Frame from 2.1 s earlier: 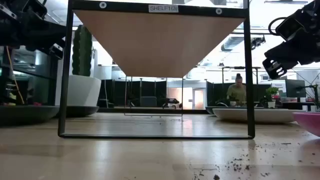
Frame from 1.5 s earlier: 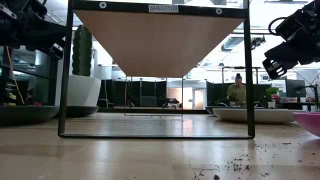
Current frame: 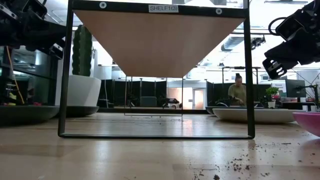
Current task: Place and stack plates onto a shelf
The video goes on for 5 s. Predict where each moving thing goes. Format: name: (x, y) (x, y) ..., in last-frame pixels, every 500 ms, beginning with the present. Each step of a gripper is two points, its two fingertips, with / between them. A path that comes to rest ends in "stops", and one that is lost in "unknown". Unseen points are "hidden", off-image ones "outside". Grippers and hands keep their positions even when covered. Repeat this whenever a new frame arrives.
white plate: (258, 115) (258, 115) (258, 115) (258, 115) (258, 115) (258, 115) (258, 115) (258, 115) (258, 114) (257, 114) (254, 103)
left gripper: (70, 32)/(68, 28) (70, 32)/(68, 28) (70, 32)/(68, 28) (70, 32)/(68, 28) (70, 32)/(68, 28) (70, 32)/(68, 29) (75, 34)/(73, 30) (80, 37)/(78, 32) (80, 39)/(78, 34) (81, 35)/(79, 30) (82, 28)/(80, 24)
right gripper: (265, 55)/(266, 52) (265, 55)/(266, 52) (264, 54)/(265, 51) (259, 50)/(261, 46) (242, 17)/(245, 12) (240, 45)/(248, 40) (252, 87)/(265, 83) (266, 108)/(280, 104) (271, 112)/(281, 108) (273, 112)/(278, 108) (268, 95)/(272, 91)

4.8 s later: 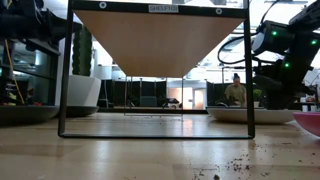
white plate: (254, 116) (254, 85) (227, 33) hidden hidden hidden hidden hidden hidden hidden hidden
right gripper: (271, 113)/(276, 109) (262, 69)/(266, 64) (233, 24)/(236, 20) (210, 28)/(214, 24) (187, 33)/(191, 28) (182, 36)/(186, 32) (182, 33)/(186, 28) (180, 22)/(184, 18) (180, 23)/(183, 19) (179, 28)/(183, 24) (177, 32)/(182, 27)

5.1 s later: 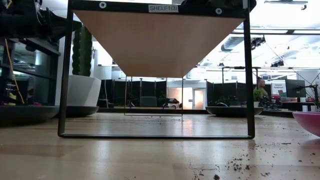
left gripper: (82, 26)/(80, 22) (82, 26)/(80, 22) (82, 25)/(80, 21) (85, 16)/(81, 11) (94, 31)/(85, 26) (92, 47)/(82, 43) (90, 63)/(80, 60) (87, 79)/(77, 77) (82, 100)/(72, 95) (82, 110)/(72, 105) (79, 113)/(72, 108)
right gripper: (176, 33)/(182, 28) (176, 33)/(186, 27) (186, 26)/(196, 21) (193, 28)/(202, 22) (199, 30)/(209, 25) (204, 36)/(214, 32) (209, 42)/(219, 39) (213, 47)/(222, 44) stops

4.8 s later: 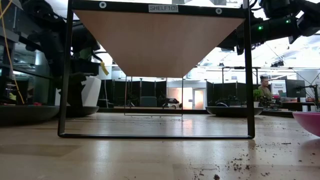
black plate: (64, 111) (64, 111) (63, 101) (63, 91) (62, 82) (69, 58) (107, 34) (134, 19) (148, 11) (152, 9) (153, 8)
left gripper: (81, 113)/(71, 108) (77, 114)/(73, 109) (72, 102)/(69, 98) (67, 91)/(64, 86) (62, 80)/(60, 75) (65, 50)/(62, 46) (98, 27)/(95, 23) (124, 13)/(121, 9) (136, 7)/(133, 3) (139, 6)/(136, 2) outside

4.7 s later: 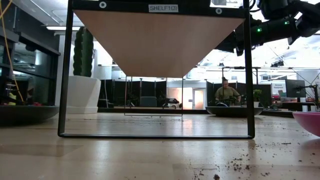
left gripper: (140, 5)/(137, 1) outside outside outside (102, 22)/(95, 16) (99, 28)/(90, 23) (98, 32)/(89, 27) (98, 33)/(89, 28) stops
right gripper: (210, 49)/(221, 46) (210, 49)/(221, 46) (210, 49)/(221, 46) (210, 49)/(221, 46) (210, 49)/(221, 46) (210, 48)/(221, 46) (216, 48)/(226, 46) (241, 45)/(255, 48) (283, 75)/(298, 73) (312, 105)/(318, 99) (318, 113)/(319, 107)

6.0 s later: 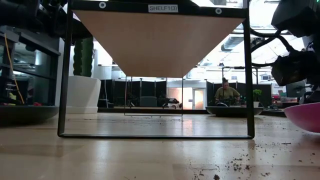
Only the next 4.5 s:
pink plate: (310, 117) (308, 39) hidden hidden hidden hidden hidden hidden hidden hidden
right gripper: (318, 112)/(319, 106) outside outside outside outside outside (165, 6)/(171, 3) stops

